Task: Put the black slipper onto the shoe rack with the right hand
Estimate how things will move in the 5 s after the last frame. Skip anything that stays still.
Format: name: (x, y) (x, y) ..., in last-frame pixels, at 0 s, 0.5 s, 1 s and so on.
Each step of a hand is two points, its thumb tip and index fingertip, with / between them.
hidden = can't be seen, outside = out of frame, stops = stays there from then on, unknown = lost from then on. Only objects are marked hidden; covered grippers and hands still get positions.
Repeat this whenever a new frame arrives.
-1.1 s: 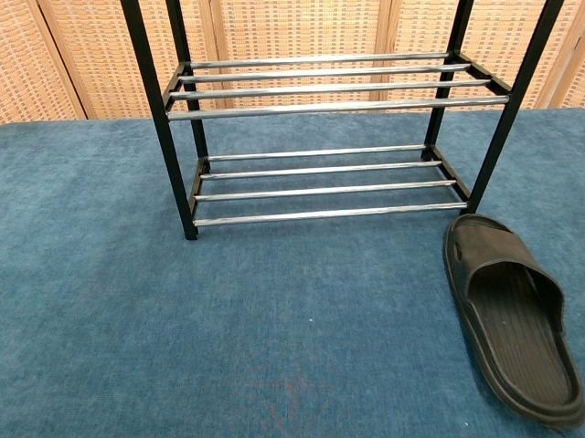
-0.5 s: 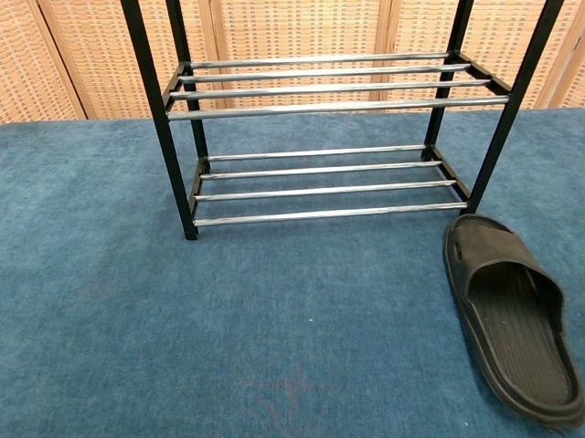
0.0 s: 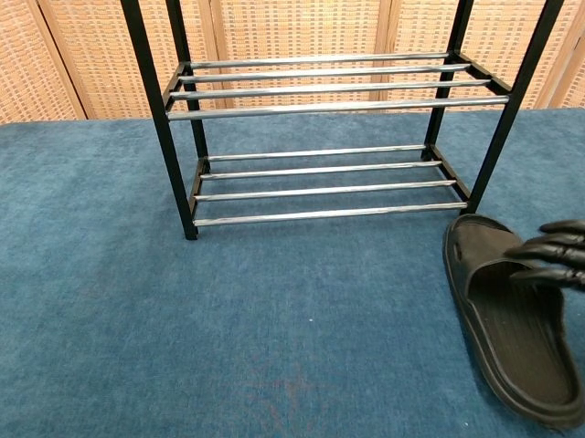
black slipper: (513, 318) (507, 318) (504, 315) (506, 319) (522, 309) (544, 260) (522, 193) (465, 125) (430, 73) (405, 53) (399, 58)
five-fingered robot hand: (583, 374)/(510, 277) (567, 404)/(442, 320) (558, 403)/(426, 341) (559, 405)/(438, 361) (571, 399)/(472, 360) (583, 382)/(502, 340) (572, 323)/(487, 288) (531, 203)/(421, 189) (478, 132)/(383, 124) (449, 102)/(354, 93) (464, 108)/(332, 91)

